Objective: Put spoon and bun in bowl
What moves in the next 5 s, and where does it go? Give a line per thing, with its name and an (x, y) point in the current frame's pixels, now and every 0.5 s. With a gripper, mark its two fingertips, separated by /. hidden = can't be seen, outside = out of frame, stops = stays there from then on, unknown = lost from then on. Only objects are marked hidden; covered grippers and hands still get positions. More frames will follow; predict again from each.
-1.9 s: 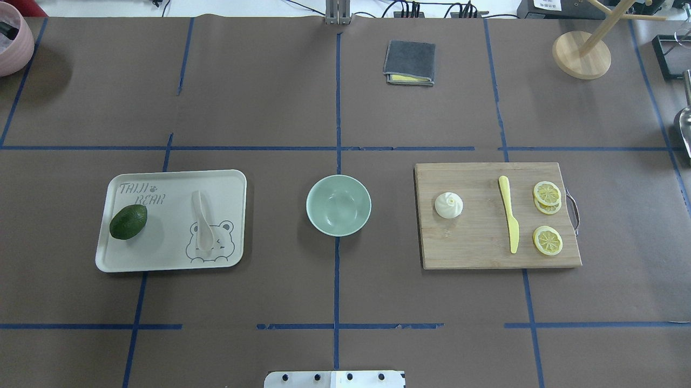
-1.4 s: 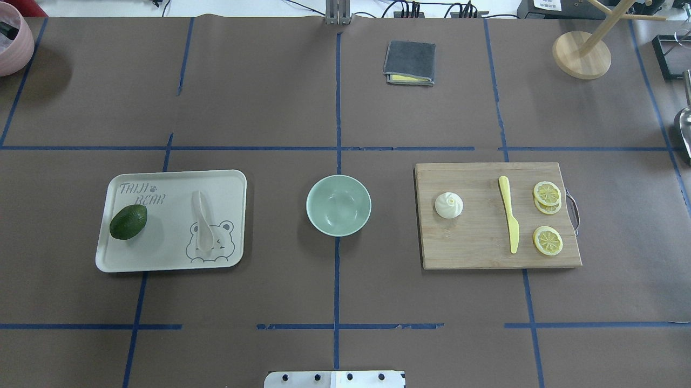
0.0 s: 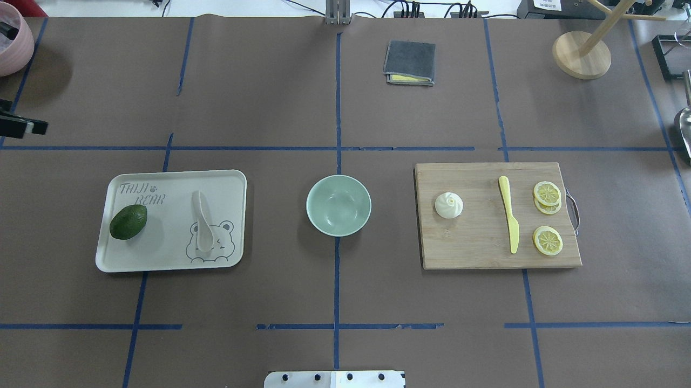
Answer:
white ceramic spoon: (202, 223) (202, 223) (202, 223) (202, 223) (201, 223) (200, 224) (200, 223) (237, 211) (277, 200) (313, 200) (328, 199)
robot's left gripper: (11, 108)/(44, 128) (87, 165)/(128, 170) (158, 186)/(187, 183) (184, 199)/(208, 195) (189, 211)/(213, 207) (188, 214)/(211, 211) (196, 211)/(203, 210) (214, 202)/(222, 201) (272, 184)/(279, 181) (314, 184)/(321, 180) (299, 190)/(325, 182)

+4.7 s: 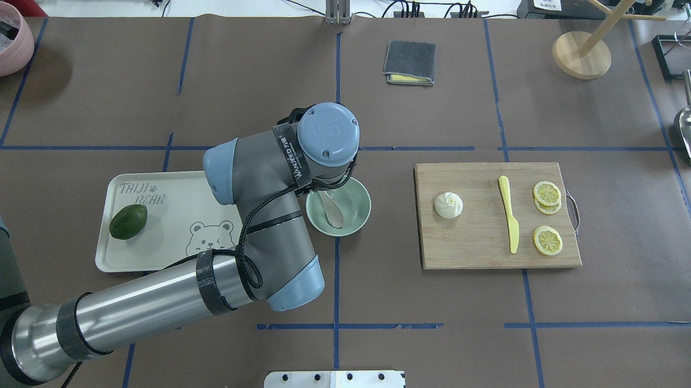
white steamed bun: (448, 205) (448, 205) (448, 205) (448, 205) (448, 205) (448, 205) (448, 205) (448, 205) (448, 205) hidden (335, 220)
robot's left gripper: (314, 187)/(325, 181) (270, 188)/(313, 181) (171, 125)/(217, 137) outside/(42, 111) outside outside outside outside outside outside outside
robot's right gripper: outside outside (676, 124)/outside (581, 122)/(617, 112) (501, 149)/(541, 141) (455, 191)/(496, 181) (443, 212)/(478, 202) (440, 214)/(469, 205) (444, 208)/(450, 206) (381, 203)/(387, 203) (333, 212)/(341, 211)

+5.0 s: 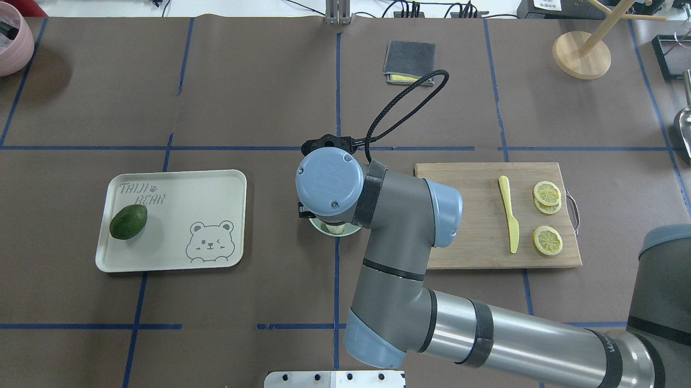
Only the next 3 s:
robot's right gripper: (334, 212)/(341, 211) (330, 211)/(364, 206) (410, 166)/(454, 154) (554, 126)/(592, 105) outside outside outside

